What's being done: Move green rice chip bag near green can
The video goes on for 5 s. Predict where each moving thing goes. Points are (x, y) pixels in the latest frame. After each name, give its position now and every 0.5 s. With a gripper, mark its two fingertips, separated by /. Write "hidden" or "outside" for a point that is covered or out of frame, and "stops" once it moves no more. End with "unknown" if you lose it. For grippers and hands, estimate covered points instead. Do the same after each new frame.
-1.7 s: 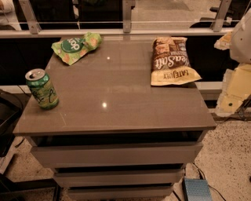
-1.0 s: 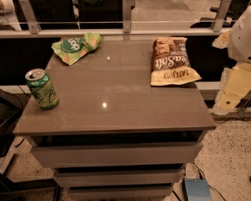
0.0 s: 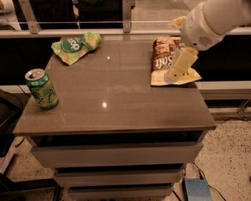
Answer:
green rice chip bag: (76, 47) (76, 47) (76, 47) (76, 47) (76, 47) (76, 47) (76, 47) (76, 47) (74, 47) (71, 46) (70, 47)
robot gripper with yellow fingers: (168, 81)/(170, 24) (157, 77)/(160, 22) (143, 71)/(148, 19) (128, 64)/(135, 15) (111, 59)/(117, 13) (95, 56)/(102, 14) (84, 60)/(93, 20) (78, 62)/(89, 24) (77, 58)/(88, 28) (78, 52)/(85, 34) (80, 49)/(85, 37)

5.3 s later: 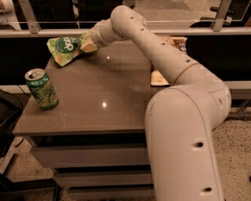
green rice chip bag: (70, 47) (75, 47) (84, 52) (93, 62) (93, 70) (84, 76) (75, 79) (70, 83) (69, 85) (68, 87) (70, 88)
green soda can: (42, 89) (42, 89) (42, 89) (42, 89) (42, 89) (42, 89) (41, 90) (34, 93) (31, 95) (29, 96) (28, 96)
robot gripper with yellow fingers: (81, 48)/(85, 38) (87, 46)/(90, 35) (96, 48)/(99, 37) (106, 57)/(106, 45) (107, 64)/(107, 52) (100, 69)/(99, 56) (93, 72)/(91, 60) (87, 75)/(85, 63) (84, 76)/(83, 64) (82, 77)/(81, 66) (88, 80)/(87, 58)

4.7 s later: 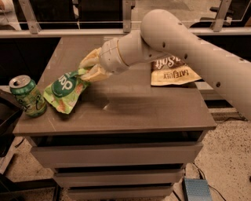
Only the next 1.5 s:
green rice chip bag: (68, 87) (70, 88) (72, 89) (74, 90)
robot gripper with yellow fingers: (81, 78)/(80, 66) (91, 81)/(91, 54) (101, 85)/(102, 41) (108, 87)/(109, 33)

